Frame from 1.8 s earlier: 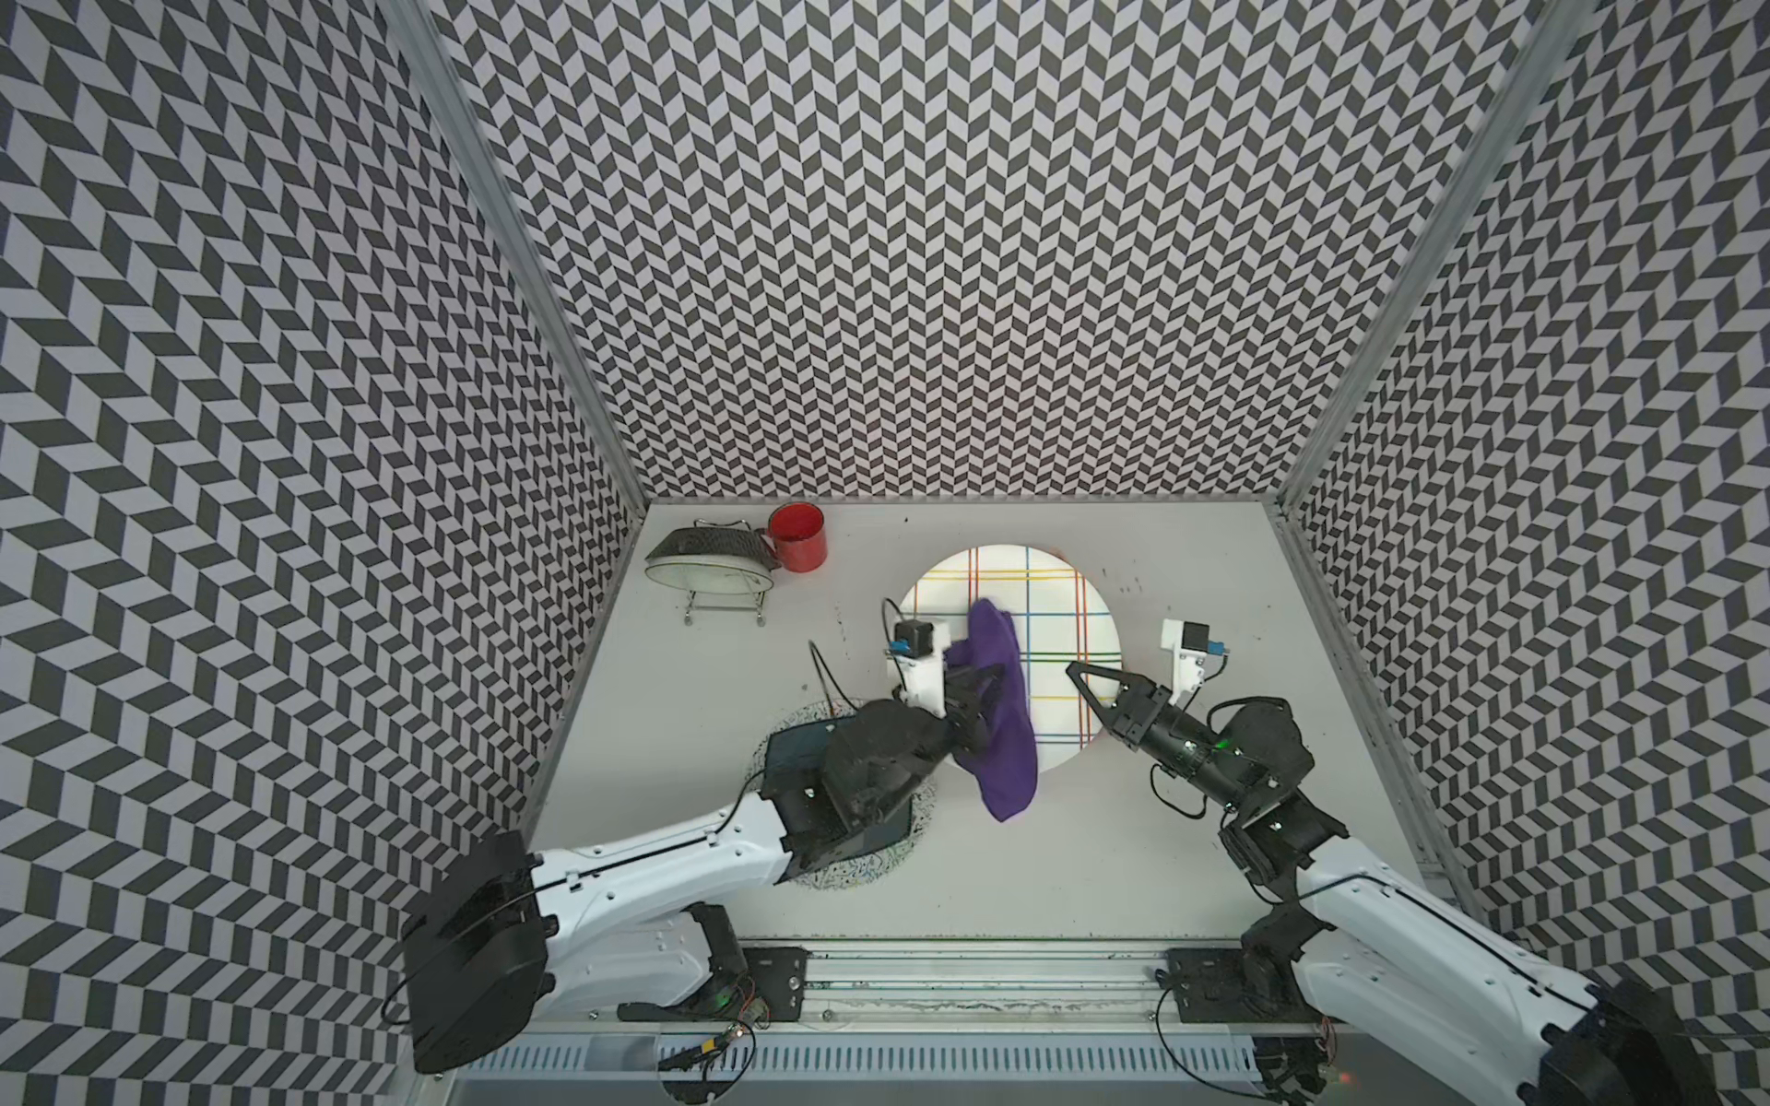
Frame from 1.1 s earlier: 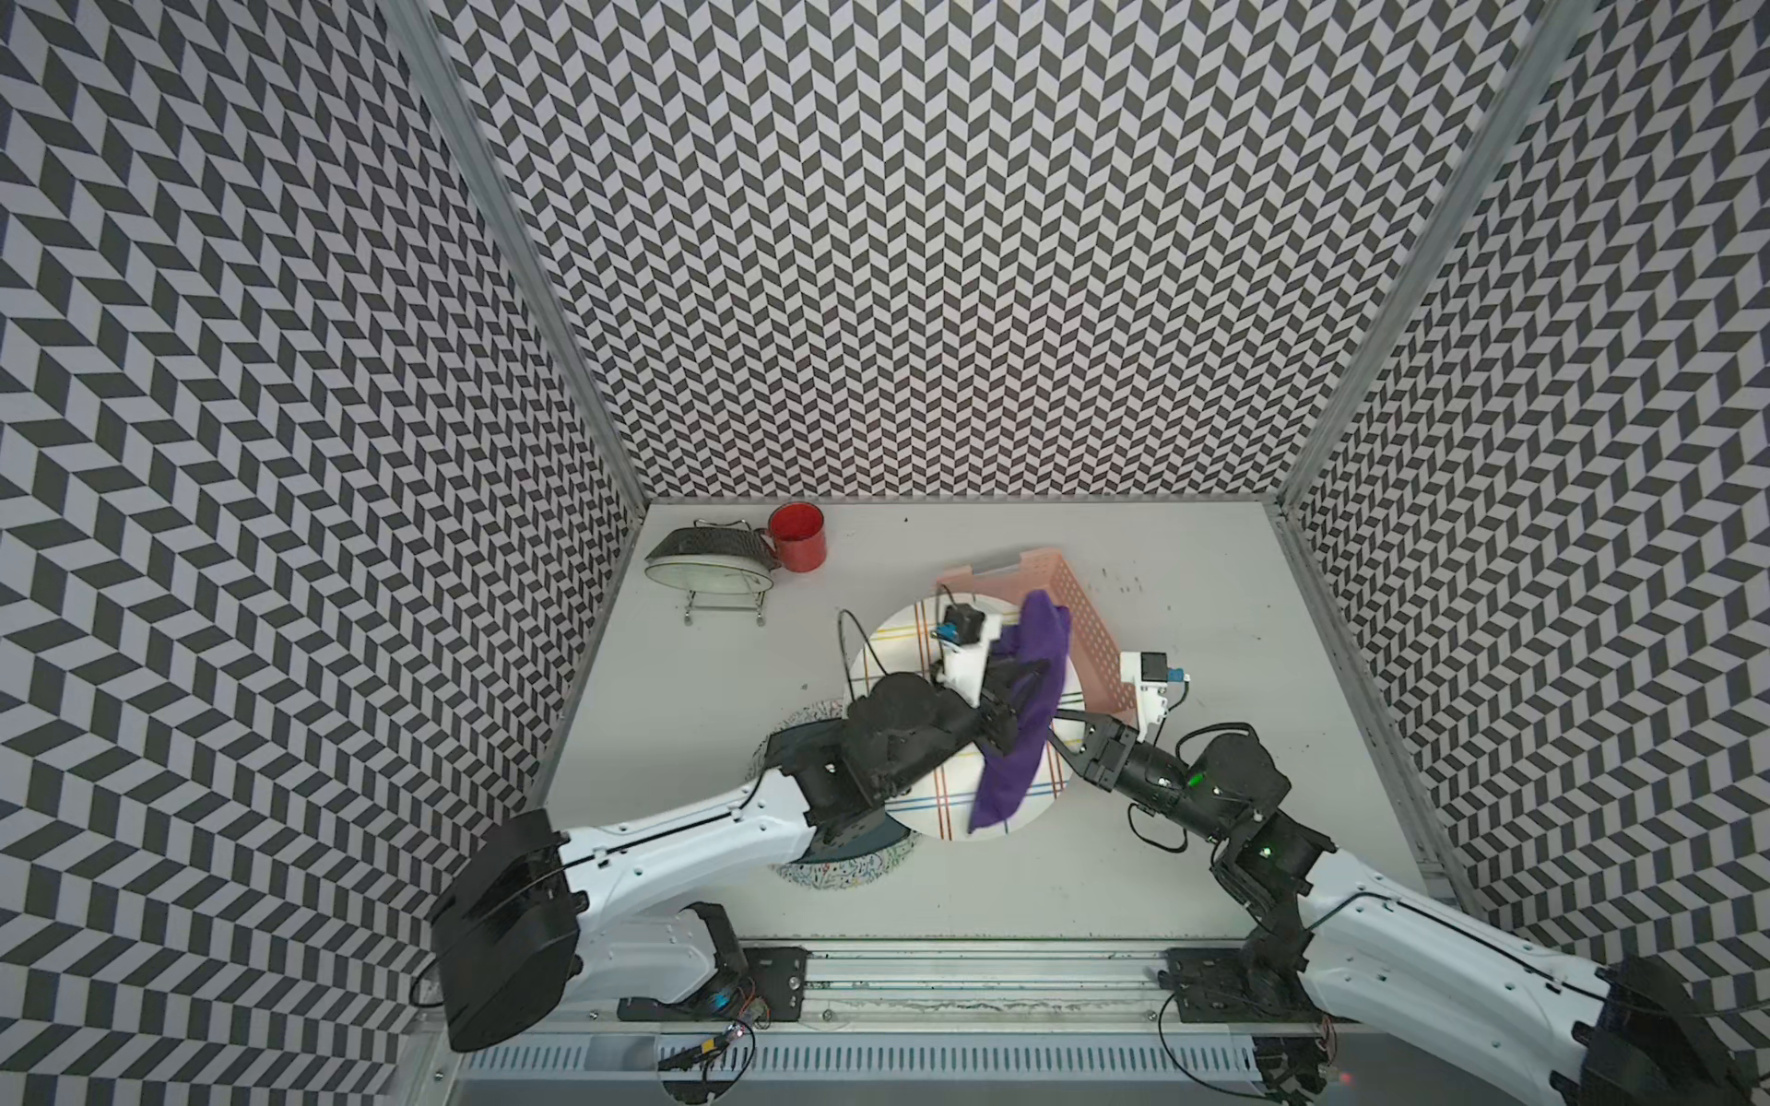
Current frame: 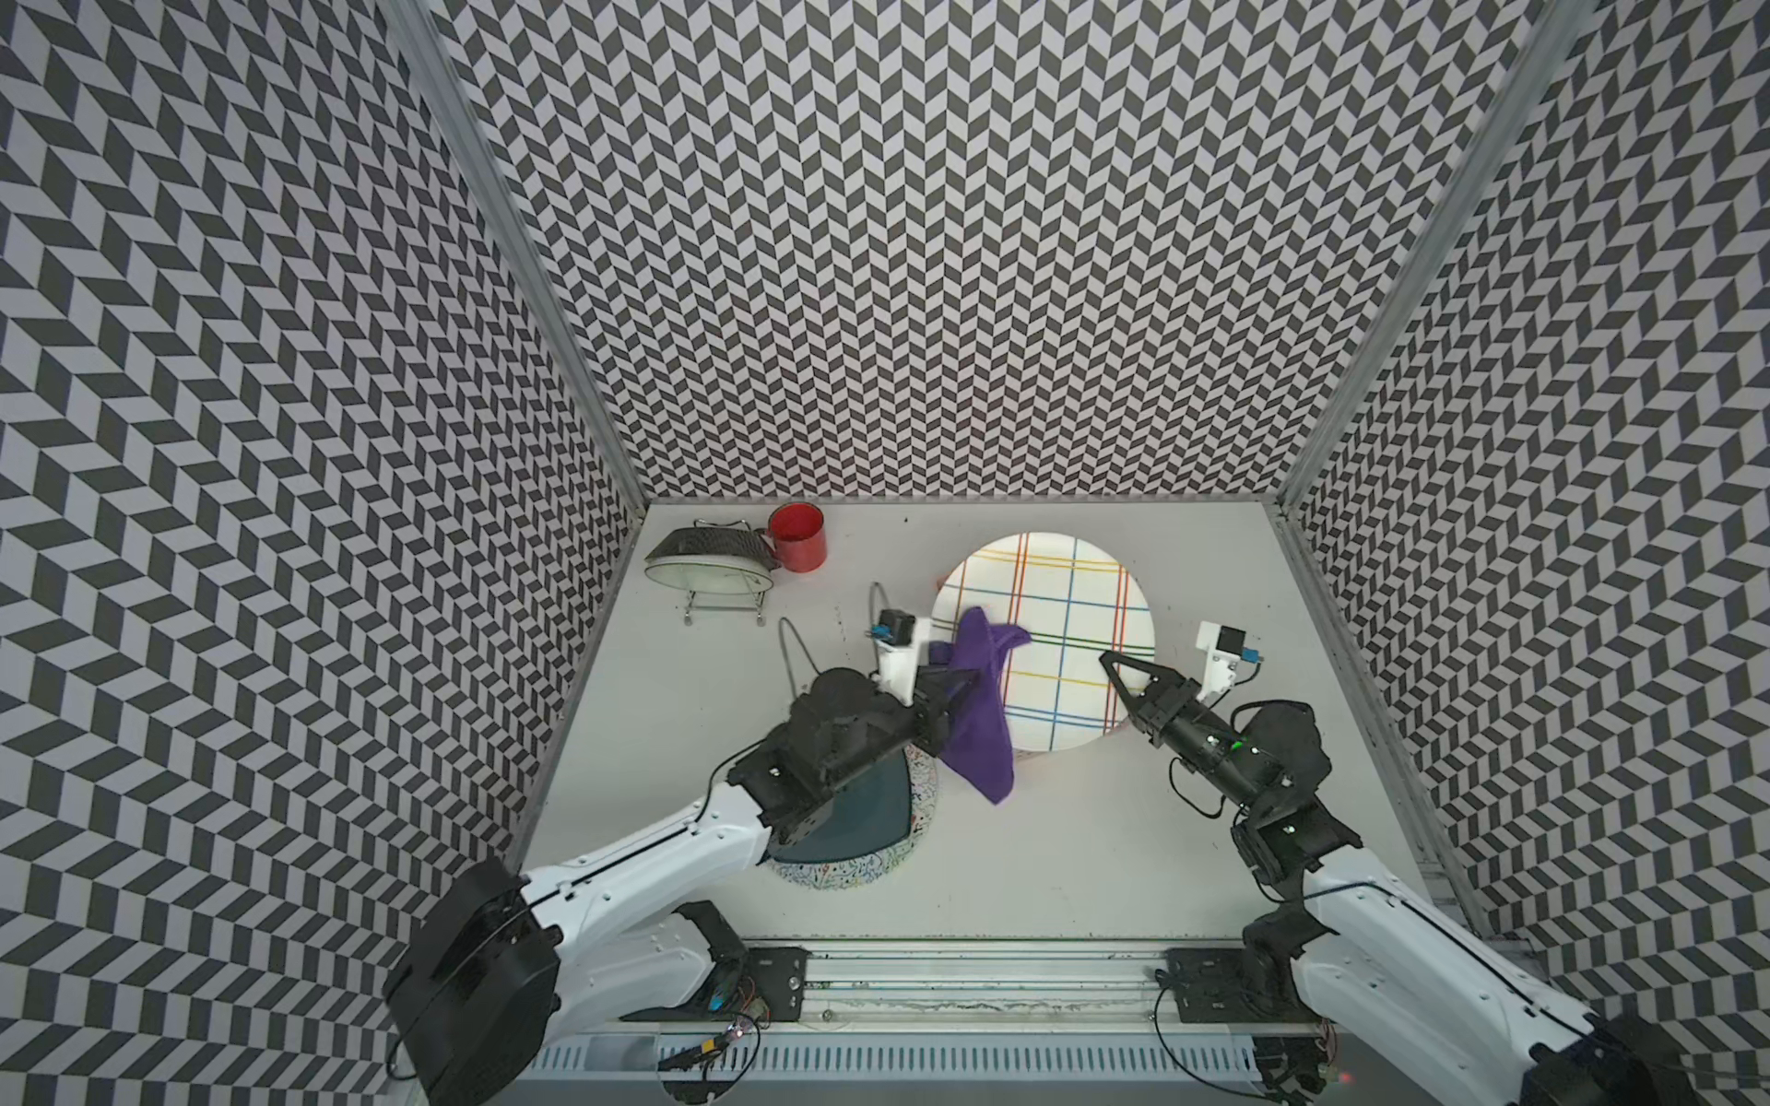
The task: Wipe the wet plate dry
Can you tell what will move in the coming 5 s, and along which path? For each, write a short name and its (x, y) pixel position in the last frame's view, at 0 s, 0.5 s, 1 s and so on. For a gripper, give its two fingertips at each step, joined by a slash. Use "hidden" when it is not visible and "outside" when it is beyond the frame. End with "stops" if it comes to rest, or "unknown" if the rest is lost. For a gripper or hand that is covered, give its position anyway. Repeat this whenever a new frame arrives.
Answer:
white plate with colored plaid lines: (1043, 641) (1029, 644) (1018, 625) (973, 672) (1057, 525) (987, 592) (977, 619) (955, 667) (973, 662) (1013, 623) (1007, 627)
purple cloth: (973, 700) (904, 691) (903, 695) hidden (943, 744) (987, 680) (977, 662) (1002, 674) (992, 686) (923, 705) (882, 716)
robot's left gripper: (967, 669)/(970, 671) (915, 641)/(914, 640) (968, 683)/(965, 682) (953, 635)/(949, 634) (937, 717)/(934, 718) (986, 658)/(990, 659) (1003, 639)/(1008, 640) (904, 595)/(909, 595) (904, 614)/(908, 615) (864, 622)/(868, 622) (867, 641)/(867, 641)
robot's right gripper: (1101, 655)/(1102, 658) (1105, 654)/(1102, 654) (1068, 644)/(1065, 643) (1063, 672)/(1060, 669) (1126, 567)/(1125, 567) (1057, 608)/(1059, 608) (1027, 630)/(1029, 630) (1001, 698)/(1003, 697) (1048, 665)/(1049, 665) (1045, 665)/(1047, 665) (1110, 634)/(1108, 633)

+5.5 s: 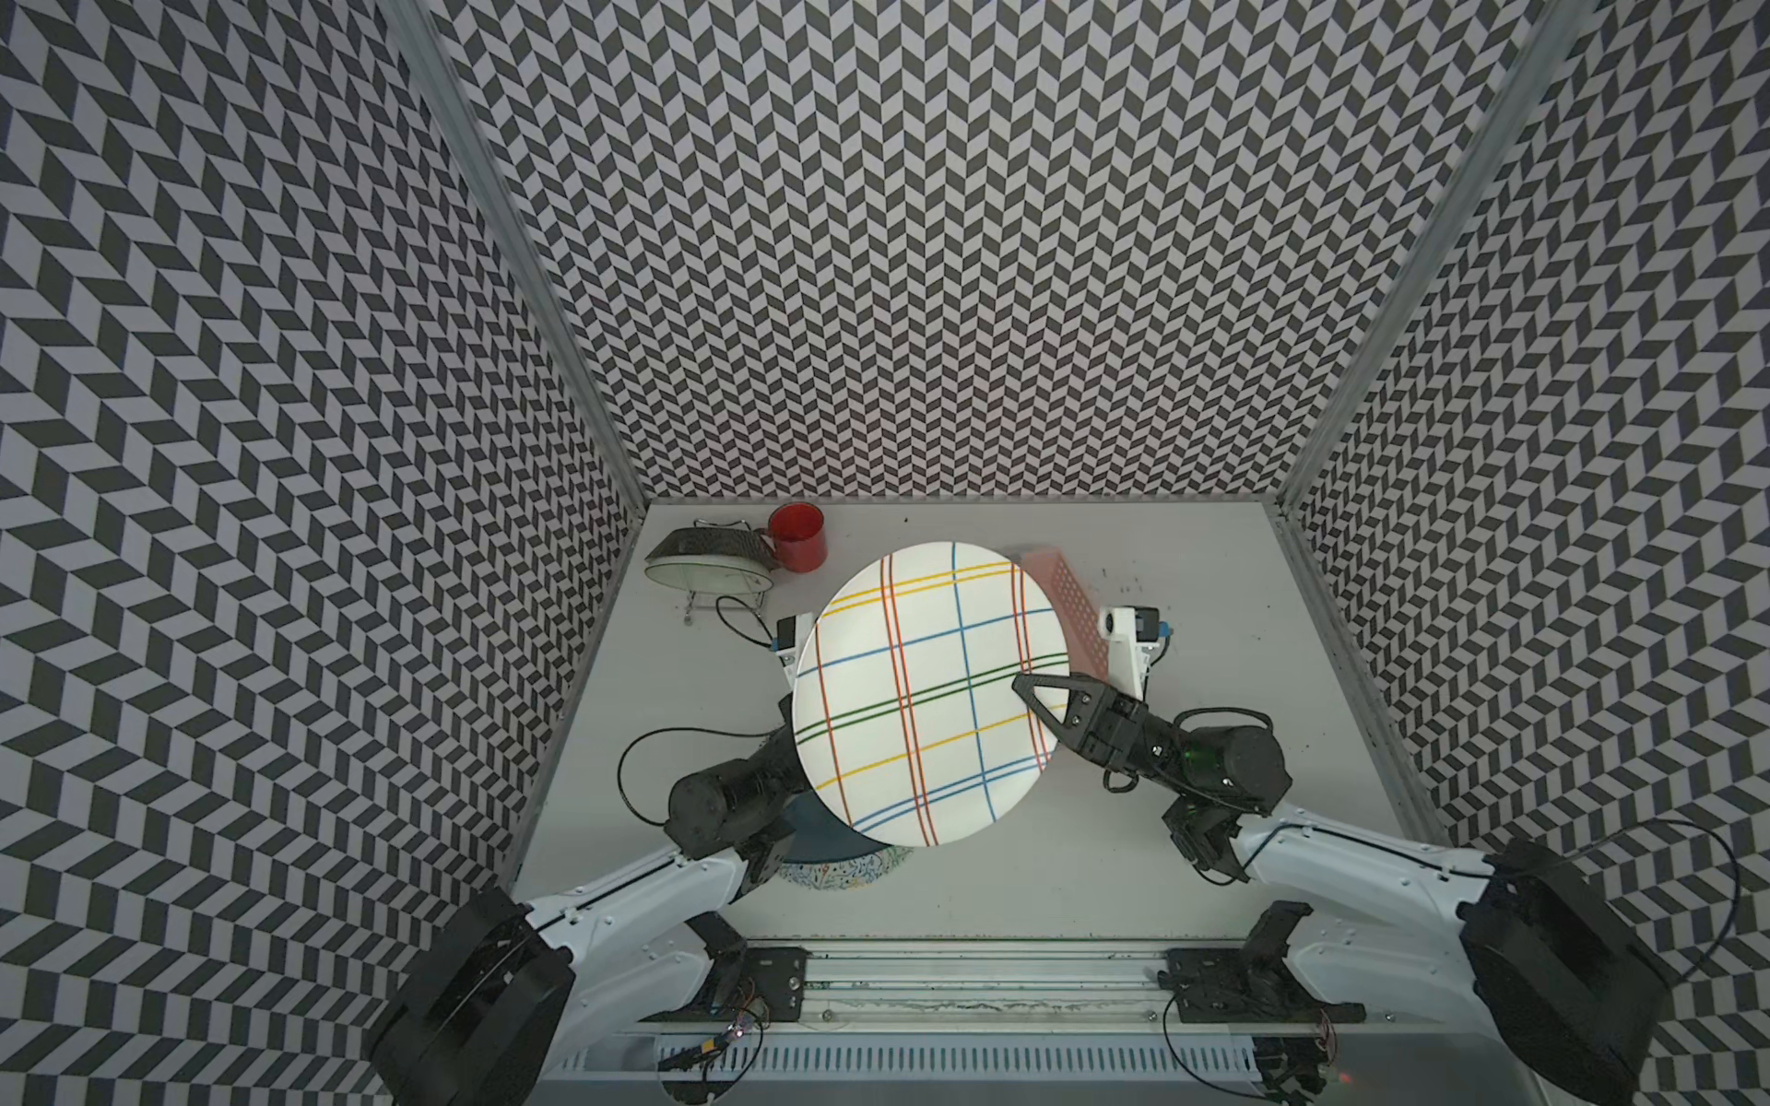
white plate with colored plaid lines: (932, 694) (940, 697) (1018, 586) (985, 621) (949, 697) (976, 671) (1034, 619) (1010, 652) (999, 661) (988, 670) (996, 647)
purple cloth: hidden (877, 650) (924, 747) (886, 669) (912, 659) (943, 673) (876, 619) (871, 650) hidden hidden (979, 741)
robot's left gripper: (912, 672)/(908, 672) (861, 633)/(857, 635) (925, 694)/(923, 695) (914, 645)/(918, 646) (963, 626)/(968, 627) (1016, 656)/(1020, 659) (842, 580)/(843, 581) (868, 615)/(864, 617) (957, 652)/(952, 653) (904, 613)/(899, 616) (998, 675)/(993, 676)
robot's right gripper: (1018, 676)/(1015, 674) (1031, 682)/(1028, 679) (1105, 599)/(1101, 596) (1056, 617)/(1057, 616) (1026, 689)/(1027, 689) (1023, 696)/(1023, 696) (1121, 638)/(1119, 637) (1089, 659)/(1085, 657) (1069, 655)/(1064, 653) (1060, 694)/(1056, 690) (1093, 645)/(1088, 640)

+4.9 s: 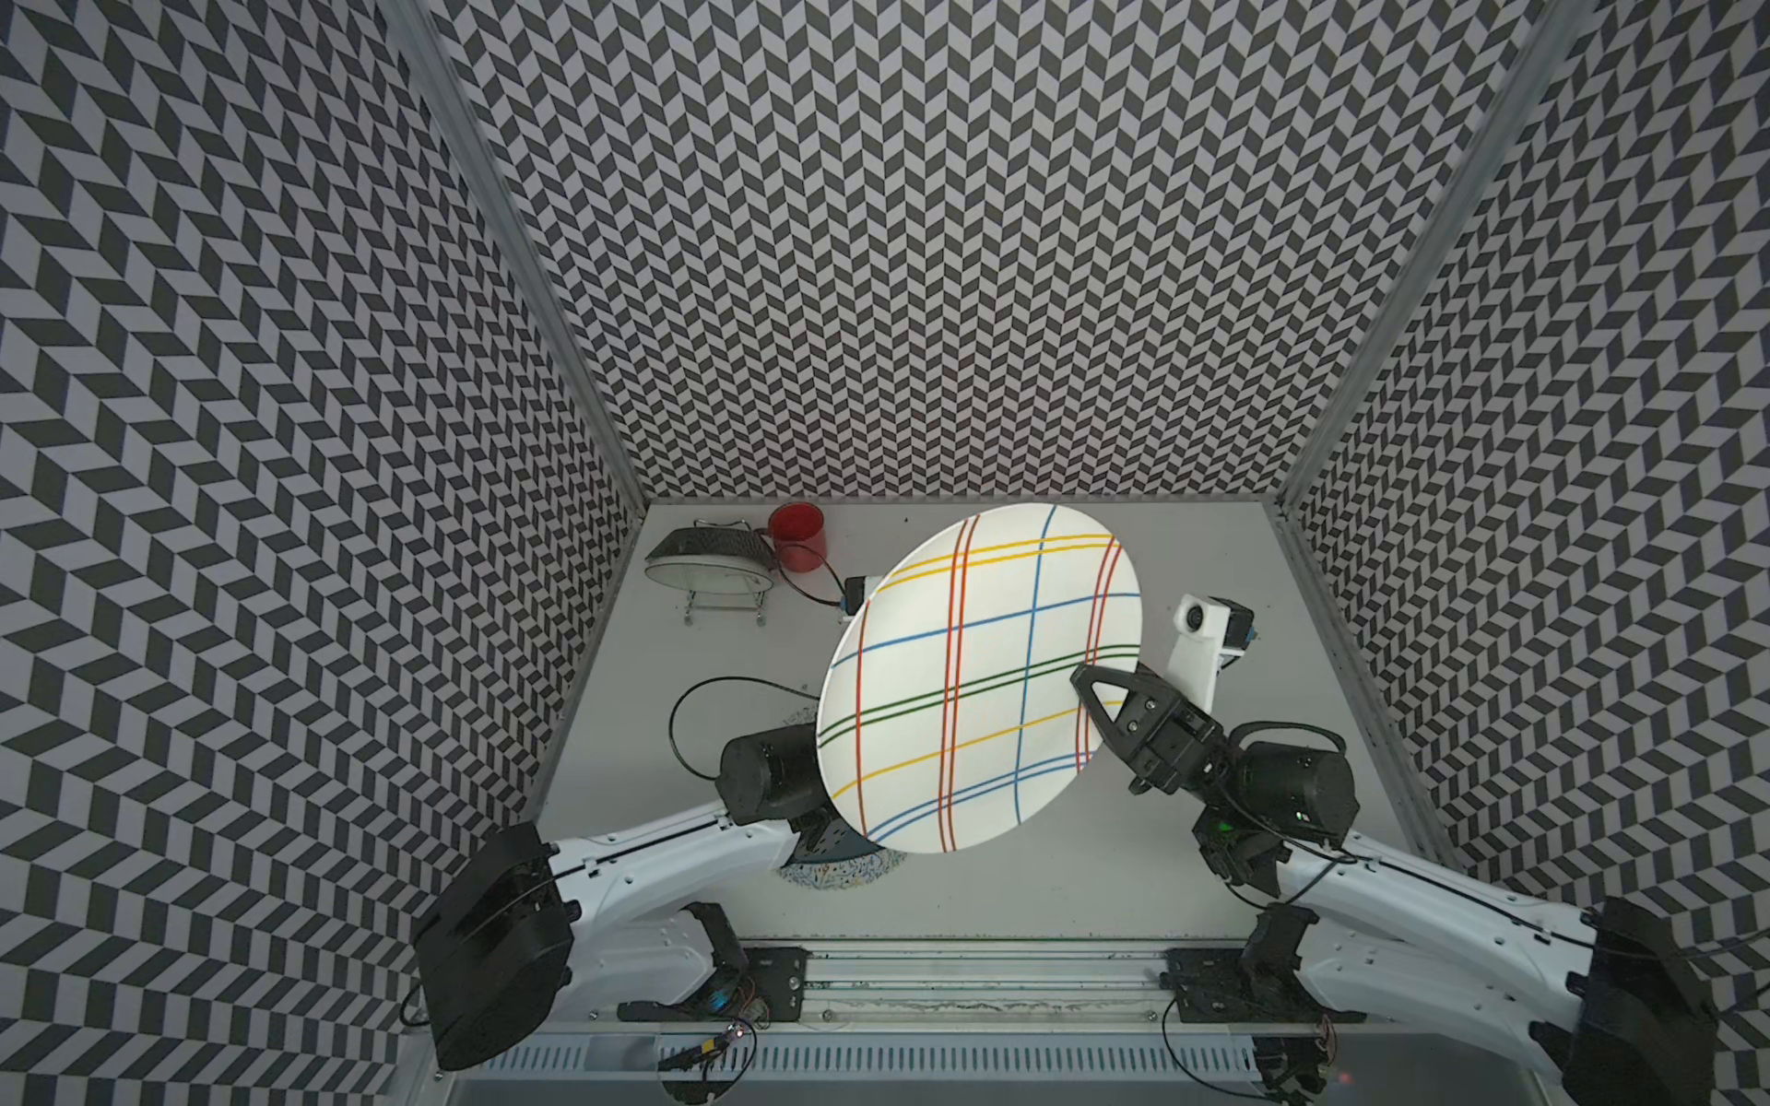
white plate with colored plaid lines: (979, 677) (1053, 581) (1034, 604) (1024, 624) (1021, 636) (1015, 675) (957, 749) (909, 765) (861, 781) (835, 791) (838, 791)
purple cloth: hidden (919, 723) (918, 657) (974, 672) (1040, 711) (880, 611) (846, 603) stops
robot's left gripper: (996, 667)/(991, 668) (938, 685)/(933, 686) (898, 606)/(901, 608) (966, 601)/(971, 602) (1053, 690)/(1057, 693) (881, 573)/(886, 573) (845, 571)/(850, 571) (832, 566)/(837, 567) (835, 572)/(840, 572) (837, 578)/(842, 578) (851, 578)/(856, 578)
robot's right gripper: (1077, 665)/(1072, 661) (1144, 599)/(1140, 596) (1103, 628)/(1103, 628) (1059, 692)/(1061, 691) (1085, 653)/(1086, 653) (1081, 682)/(1082, 681) (1026, 738)/(1027, 737) (910, 779)/(913, 779) (894, 766)/(897, 767) (898, 774)/(917, 776) (935, 766)/(963, 767)

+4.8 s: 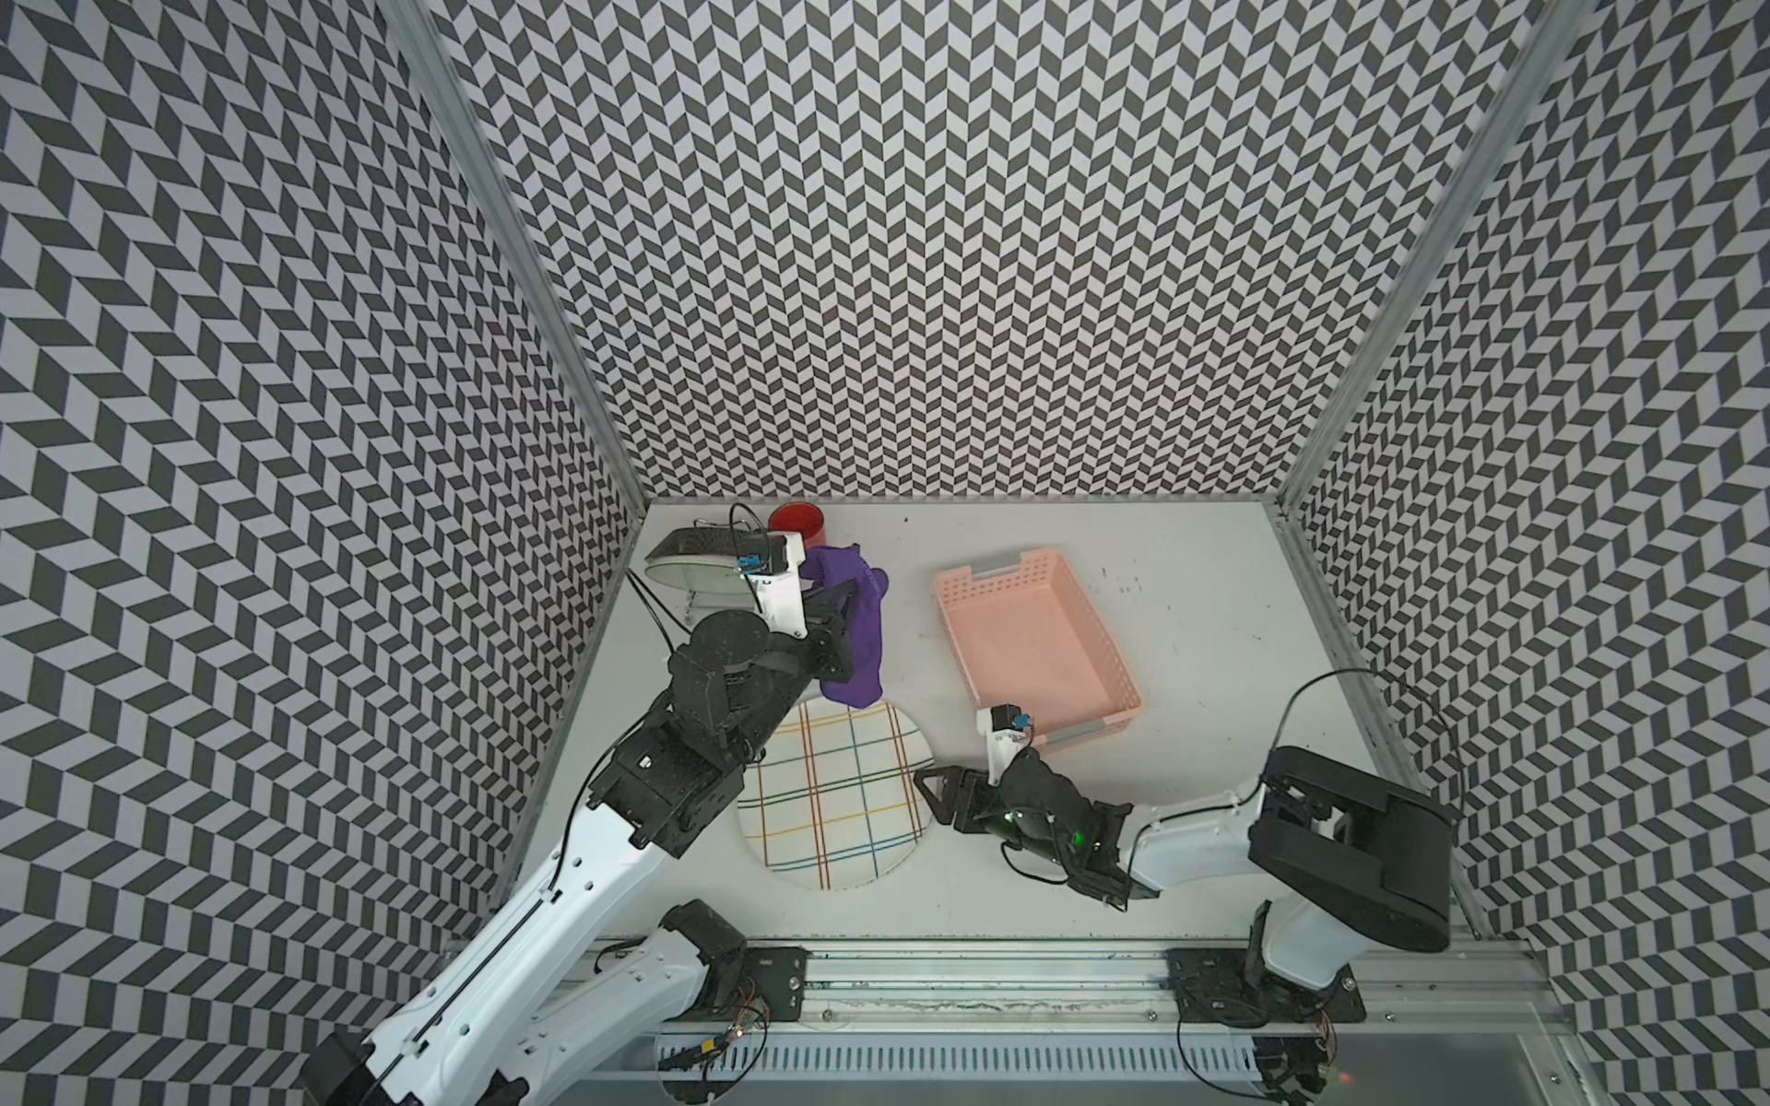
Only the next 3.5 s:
robot's left gripper: (843, 583)/(848, 584) (858, 563)/(862, 562) (857, 601)/(907, 596) (790, 577)/(858, 571) (705, 643)/(782, 633) (681, 644)/(758, 632) stops
robot's right gripper: (916, 776)/(944, 779) (1013, 704)/(1052, 707) (1128, 653)/(1186, 666) (1213, 611)/(1282, 644) (1210, 621)/(1279, 652) (1191, 633)/(1263, 650) stops

